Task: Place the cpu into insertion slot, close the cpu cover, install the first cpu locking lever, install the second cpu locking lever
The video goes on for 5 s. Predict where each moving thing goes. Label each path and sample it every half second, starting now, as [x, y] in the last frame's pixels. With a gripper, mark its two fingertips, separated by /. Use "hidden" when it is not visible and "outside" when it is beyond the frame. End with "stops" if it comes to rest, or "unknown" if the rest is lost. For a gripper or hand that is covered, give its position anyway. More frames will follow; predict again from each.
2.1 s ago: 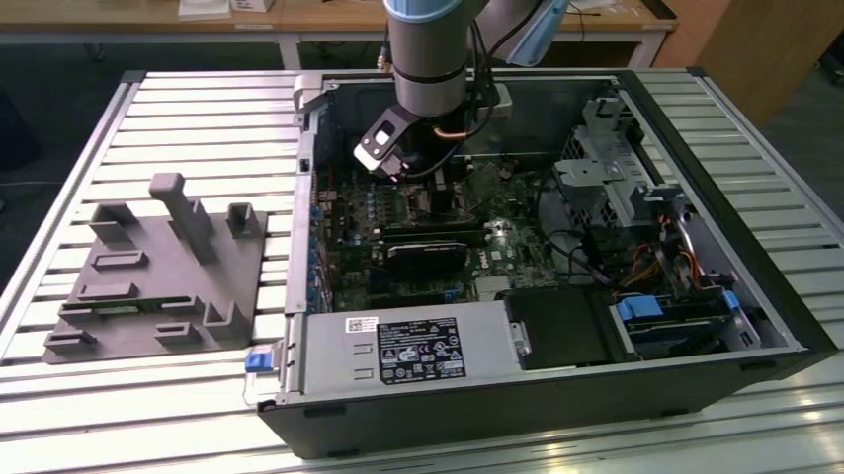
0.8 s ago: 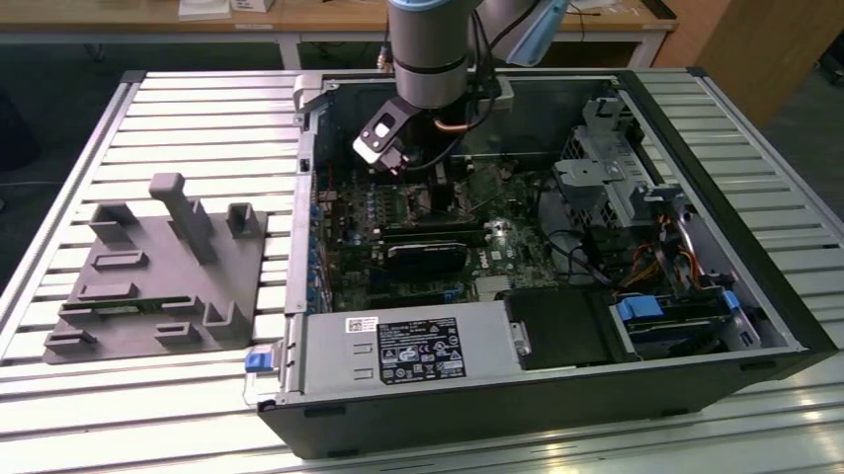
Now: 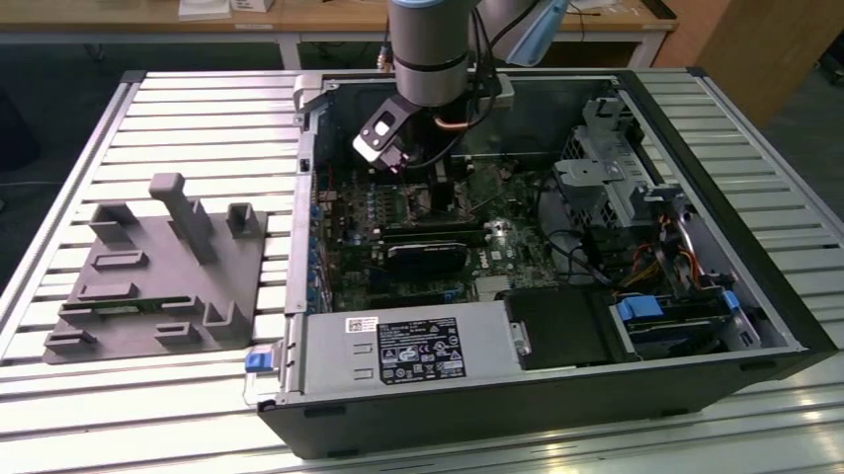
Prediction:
gripper: [441, 217]/[435, 190] [440, 216]/[436, 192] [439, 211]/[437, 198] [438, 205]/[438, 203] [438, 204]/[438, 204] stops

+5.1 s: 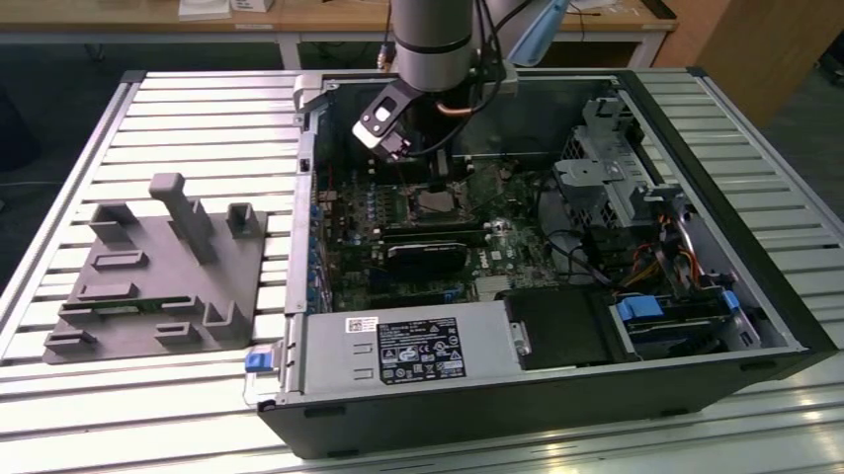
gripper: [439, 197]/[439, 197] [440, 191]/[440, 191] [441, 184]/[441, 184] [442, 178]/[442, 178] [442, 177]/[442, 176] [443, 177]/[443, 176] [447, 176]/[447, 176] [451, 176]/[451, 176] [454, 176]/[454, 176] [457, 176]/[457, 175] [461, 175]/[461, 175]

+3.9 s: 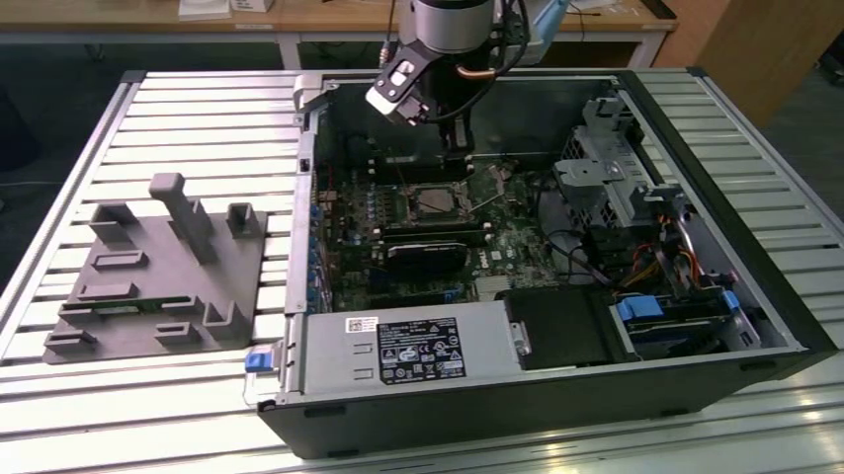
gripper: [453, 176]/[453, 176] [457, 176]/[457, 175] [460, 176]/[460, 175] [464, 175]/[464, 175] [466, 175]/[466, 175] [469, 175]/[469, 175] [473, 175]/[472, 174] [476, 175]/[476, 174] [481, 174]/[481, 174] [490, 174]/[490, 173] [494, 173]/[494, 173]

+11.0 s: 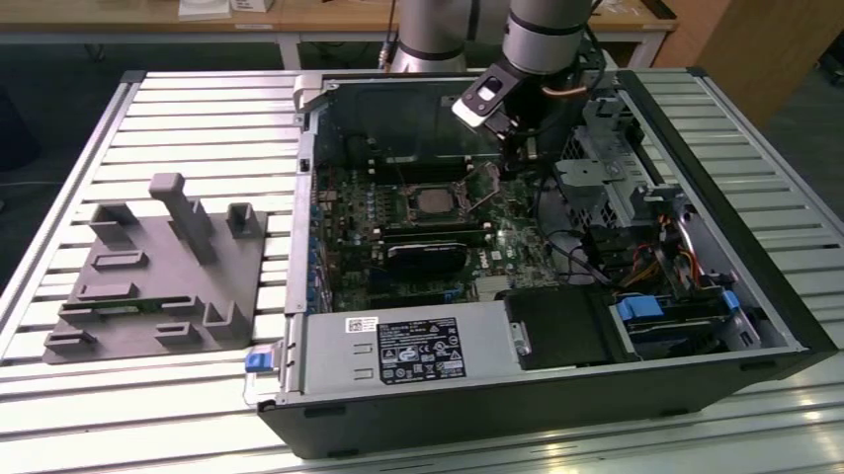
metal CPU socket cover: [480, 184] [474, 183] [468, 182] [462, 184] [456, 187] [449, 190] [443, 192] [440, 195] stops
gripper: [505, 184]/[505, 184] [500, 183]/[500, 183] [491, 183]/[491, 183] [482, 184]/[482, 184] [474, 184]/[474, 184] [468, 185]/[468, 184] [459, 186]/[459, 185] [449, 190]/[449, 189] [444, 195]/[444, 194] [438, 200]/[438, 200] [434, 203]/[434, 203]

